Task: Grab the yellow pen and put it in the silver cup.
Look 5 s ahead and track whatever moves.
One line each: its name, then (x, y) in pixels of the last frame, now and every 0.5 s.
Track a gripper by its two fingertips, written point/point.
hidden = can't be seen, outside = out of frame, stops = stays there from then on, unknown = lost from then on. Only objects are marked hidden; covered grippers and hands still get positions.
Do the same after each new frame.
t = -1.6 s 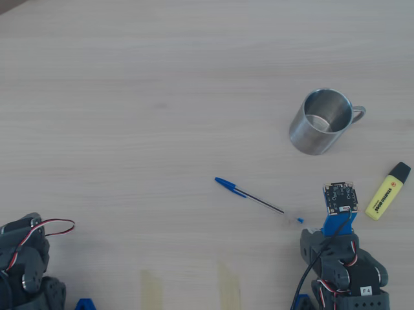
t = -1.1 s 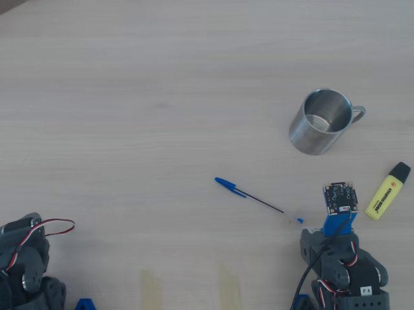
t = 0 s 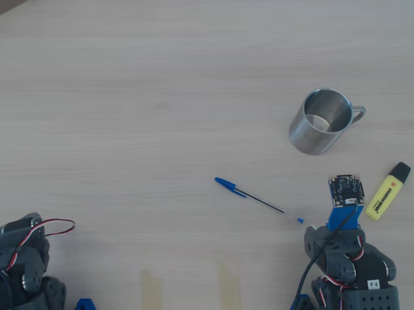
gripper: (312, 216)/(320, 222) (319, 200)/(330, 211) (349, 170)/(356, 184) (374, 144)/(378, 158) (401, 150)/(404, 171) (393, 158)/(396, 180) (391, 163)/(394, 185) (385, 166)/(389, 187) (377, 175)/(381, 196) (370, 184)/(374, 205) (371, 187)/(375, 207)

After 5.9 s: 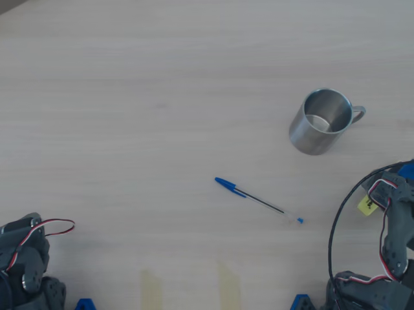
yellow highlighter with black cap: (382, 188) (389, 167) (397, 145) (401, 113) (399, 86) (393, 68) (358, 63) (342, 65) (348, 70) (340, 80) (336, 86)
gripper: (373, 184)/(375, 193) (380, 165)/(382, 173) (391, 145)/(393, 153) (390, 110)/(392, 118) (405, 79)/(408, 86) (391, 64)/(395, 68) (348, 68)/(353, 71) (334, 69)/(339, 72) (340, 74)/(344, 79) (333, 85)/(337, 89) (327, 93)/(332, 97)

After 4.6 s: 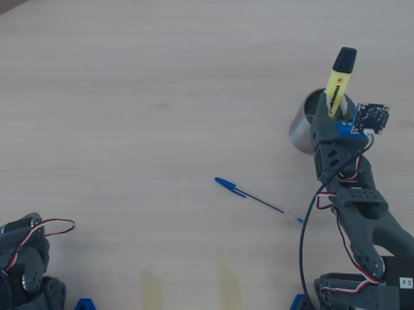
yellow highlighter with black cap: (339, 82) (336, 87) (333, 99) (330, 111) (328, 116) stops
gripper: (332, 87)/(336, 91) (326, 94)/(331, 98) (325, 94)/(334, 103) (327, 86)/(338, 97) (328, 82)/(338, 92) (333, 105)/(335, 107) (333, 153)/(333, 153) (318, 178)/(319, 178) (312, 217)/(312, 217) stops

